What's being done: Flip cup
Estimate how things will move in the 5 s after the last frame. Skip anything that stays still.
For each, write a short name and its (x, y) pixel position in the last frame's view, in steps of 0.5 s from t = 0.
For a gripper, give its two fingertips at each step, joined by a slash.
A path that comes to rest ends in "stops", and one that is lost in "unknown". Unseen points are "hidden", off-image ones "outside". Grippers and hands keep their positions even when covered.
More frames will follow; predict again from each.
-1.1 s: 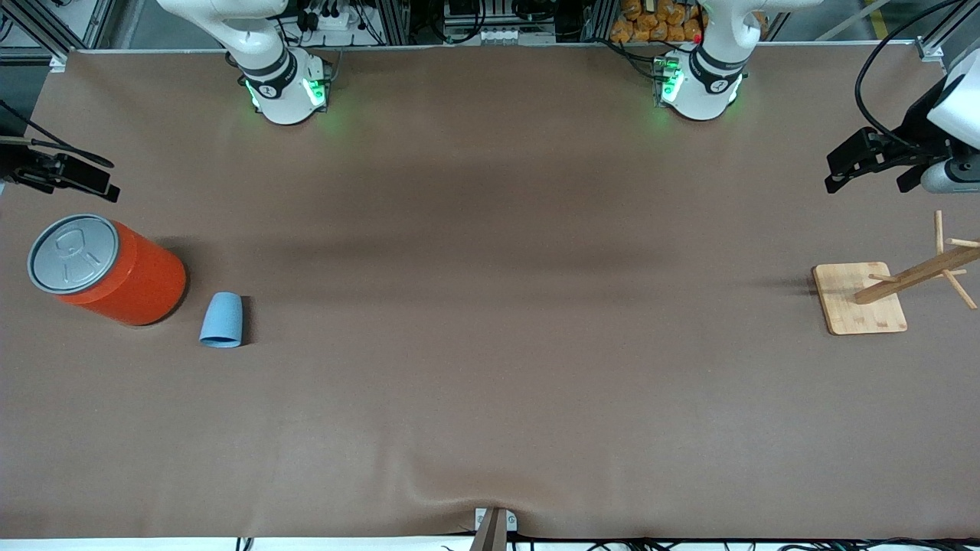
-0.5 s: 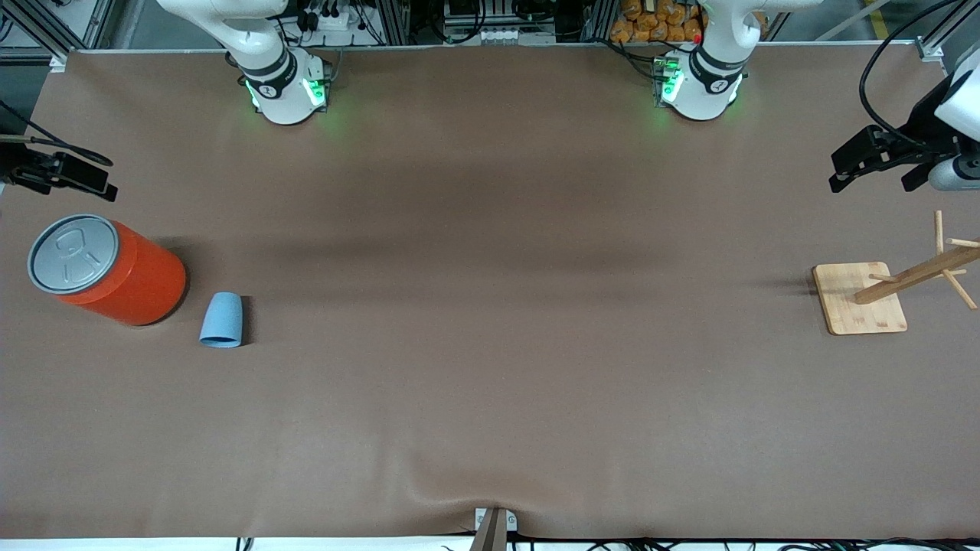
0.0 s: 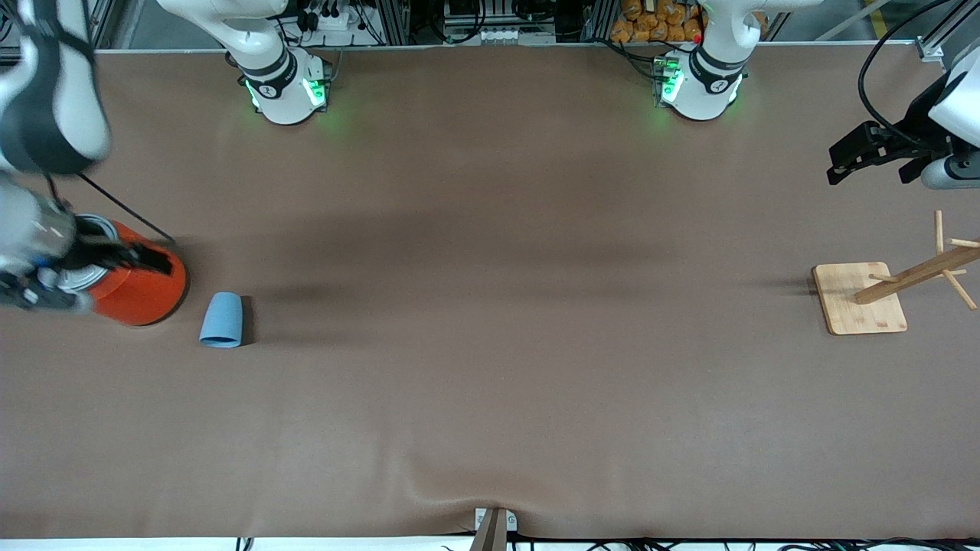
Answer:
light blue cup: (222, 320) (222, 320) (225, 321) (242, 326) (331, 309) (420, 293) (495, 281) (488, 299) (481, 318) (477, 332) (476, 335)
robot's left gripper: (832, 181)/(897, 178) (832, 178)/(898, 176) (833, 178)/(899, 175) (833, 178)/(899, 175) (831, 185)/(897, 182) (782, 217)/(839, 217) (648, 278)/(683, 276) (583, 285)/(613, 279) (544, 303)/(569, 298) (509, 316)/(526, 321) (504, 333)/(519, 343)
robot's right gripper: (112, 263)/(164, 267) (164, 320)/(207, 315) (198, 325)/(237, 319) (225, 333)/(255, 317) (361, 344)/(378, 312) (465, 306)/(469, 274) (482, 305)/(485, 268) (446, 275)/(458, 234) (292, 277)/(332, 241) (107, 236)/(166, 219) (49, 190)/(112, 188)

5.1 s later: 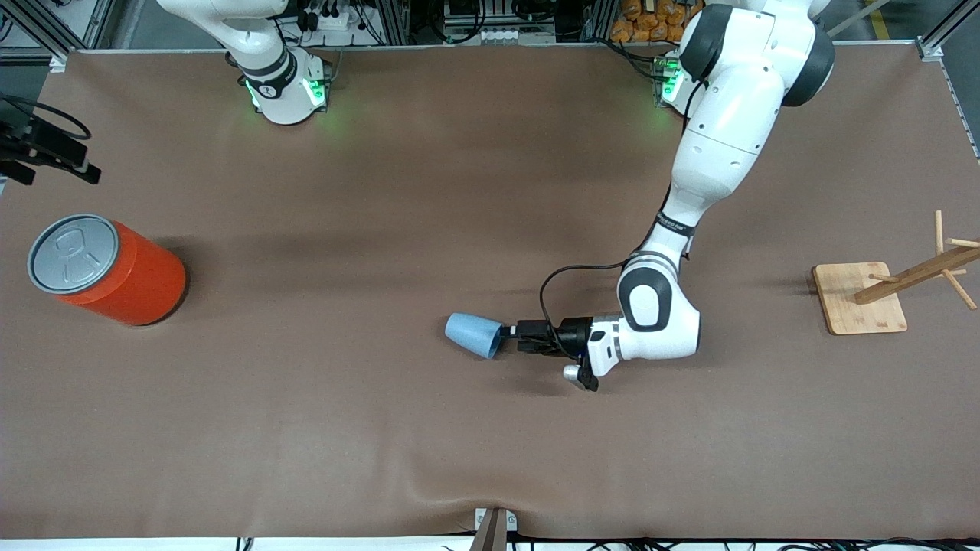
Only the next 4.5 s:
light blue cup: (476, 335) (476, 336) (475, 336) (501, 341) (562, 351) (717, 334) (736, 325) (735, 320) stops
robot's left gripper: (499, 334)/(516, 346) (477, 332)/(494, 344) (468, 327)/(476, 333) (473, 332)/(475, 333) (539, 344)/(540, 344) (712, 330)/(715, 331) (731, 319)/(733, 320) (724, 316)/(748, 319) (777, 261)/(830, 267) (811, 200)/(872, 203)
robot's right gripper: (34, 179)/(95, 178) (30, 165)/(92, 169) (13, 163)/(79, 166) stops

